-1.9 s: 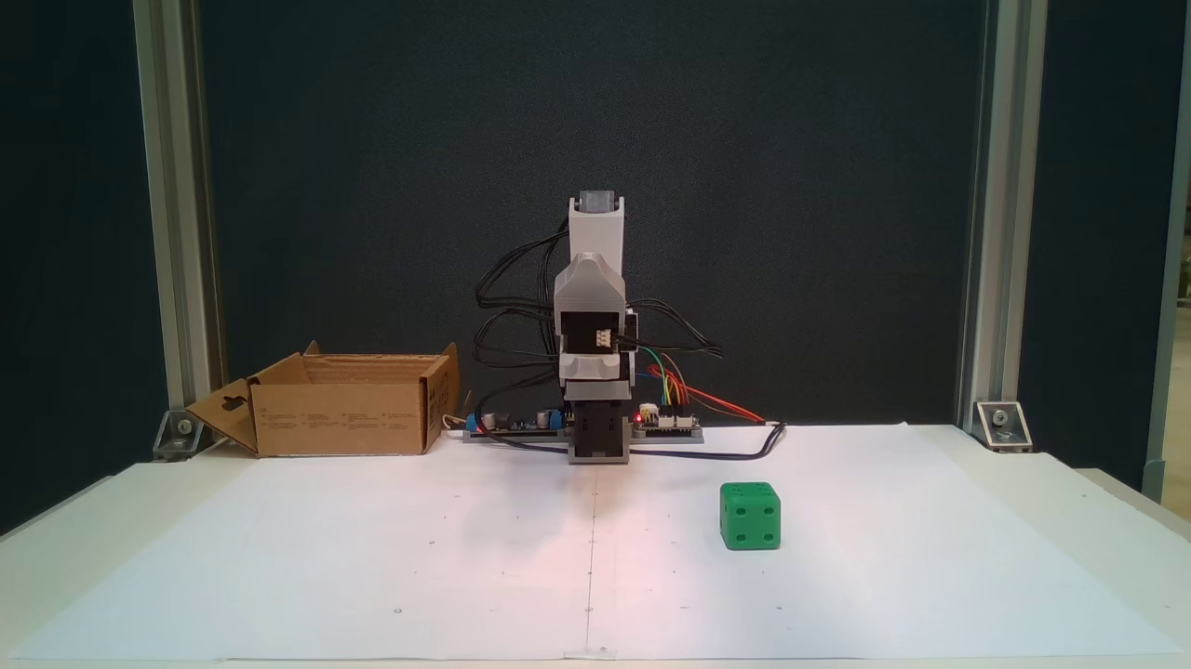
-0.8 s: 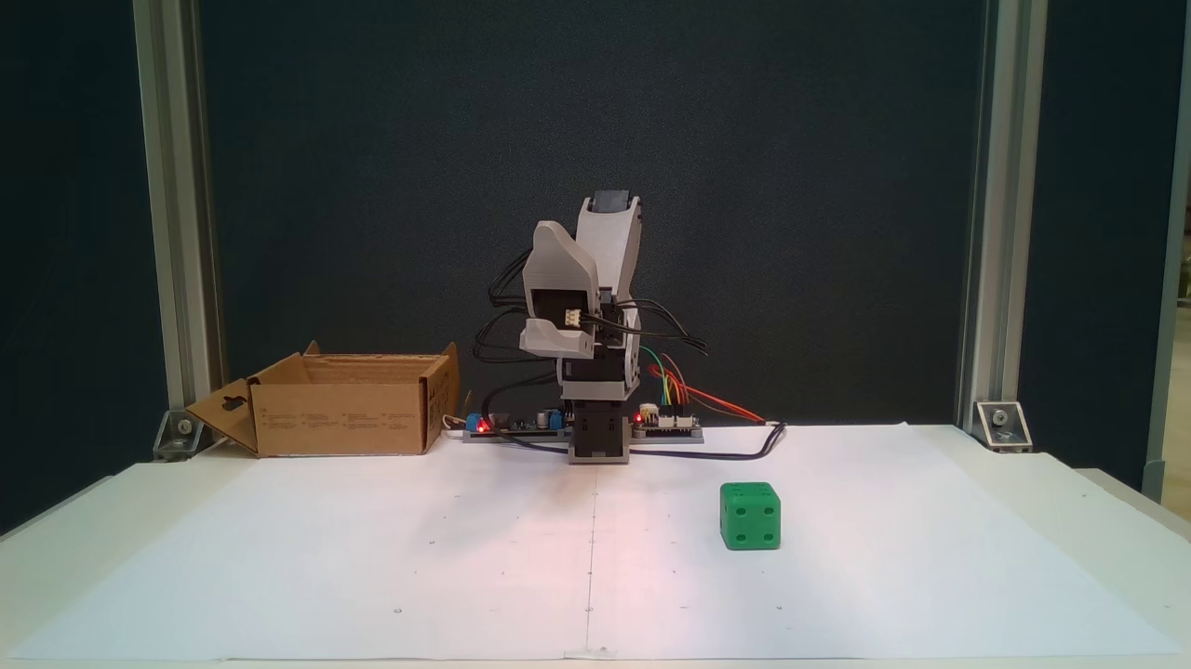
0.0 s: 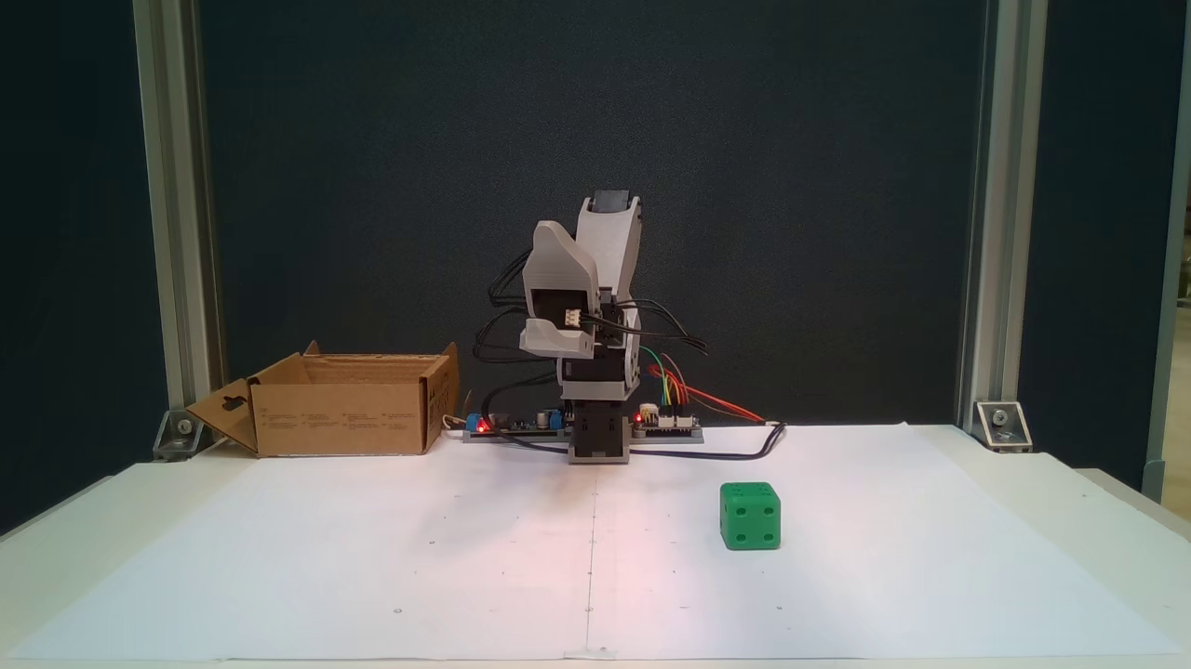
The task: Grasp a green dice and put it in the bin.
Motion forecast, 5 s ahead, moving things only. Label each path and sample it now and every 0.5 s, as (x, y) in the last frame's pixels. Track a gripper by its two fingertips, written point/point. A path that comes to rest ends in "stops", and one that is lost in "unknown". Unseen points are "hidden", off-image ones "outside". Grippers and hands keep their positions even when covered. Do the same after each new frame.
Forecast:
gripper: (550, 247)/(549, 322) (539, 270)/(543, 349) (541, 279)/(555, 353) (588, 295)/(614, 333) (662, 344)/(669, 339) (721, 379)/(721, 365) (729, 391)/(729, 375) (743, 433)/(739, 413) (749, 452)/(745, 431) (746, 464)/(745, 443) (745, 479)/(744, 457)

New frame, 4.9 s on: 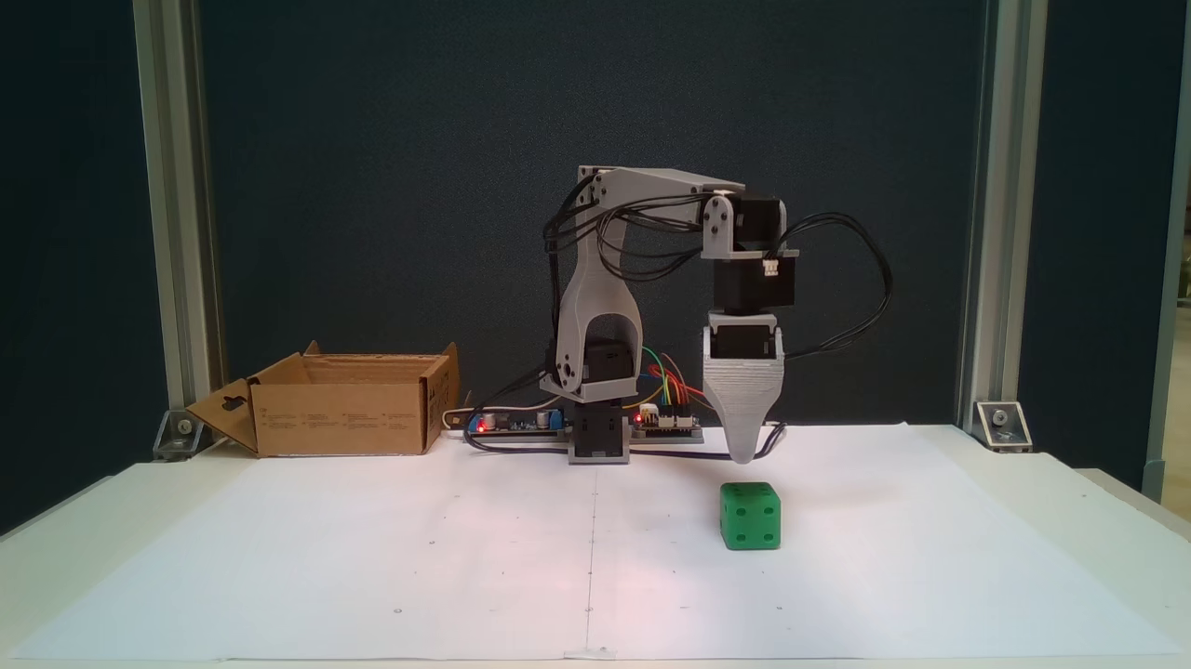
green dice: (750, 517) (750, 517) (750, 517) (749, 517) (749, 517) (748, 517) (726, 404) (698, 318) (452, 282) (370, 236) (368, 282)
gripper: (745, 476)/(744, 454) (747, 504)/(746, 478) (750, 534)/(749, 504) (744, 550)/(743, 516) (745, 564)/(745, 530) (739, 556)/(740, 539) (731, 473)/(734, 460) (690, 363)/(700, 357) (433, 321)/(471, 324) (340, 249)/(371, 262) (350, 316)/(378, 321)

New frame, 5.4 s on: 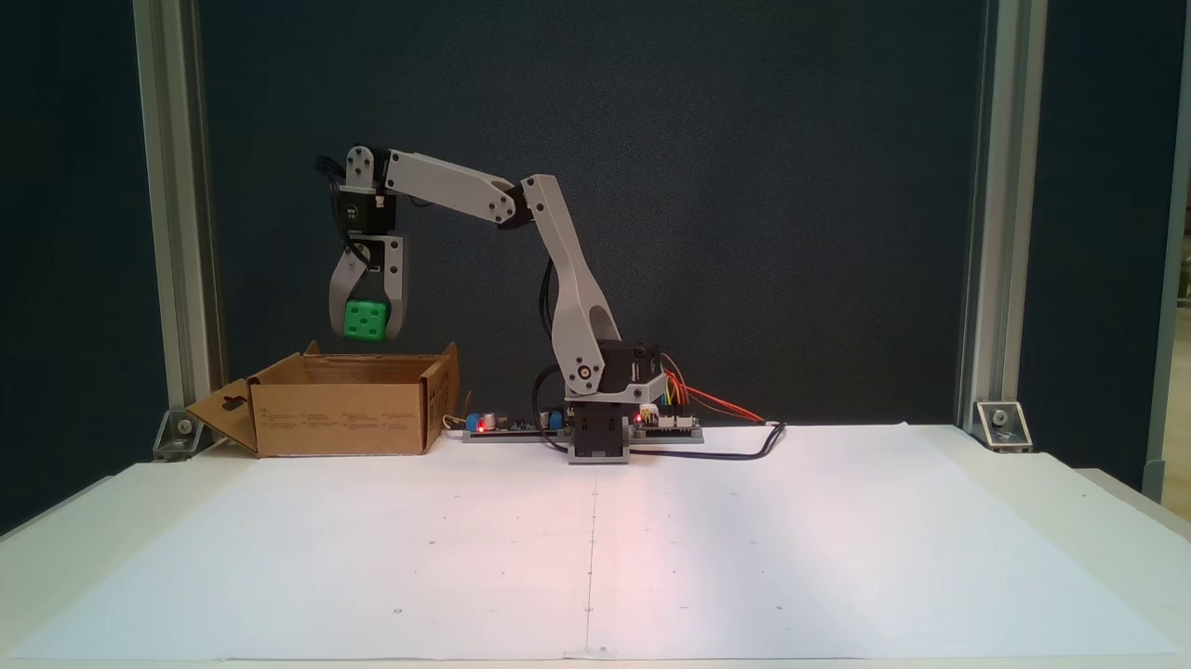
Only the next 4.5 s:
gripper: (344, 336)/(372, 339) (323, 343)/(376, 346) (278, 282)/(345, 300) (474, 308)/(520, 326) (522, 351)/(552, 389) (552, 170)/(571, 258) (557, 234)/(574, 319) (565, 252)/(579, 333) (568, 297)/(582, 374) (565, 297)/(579, 374)

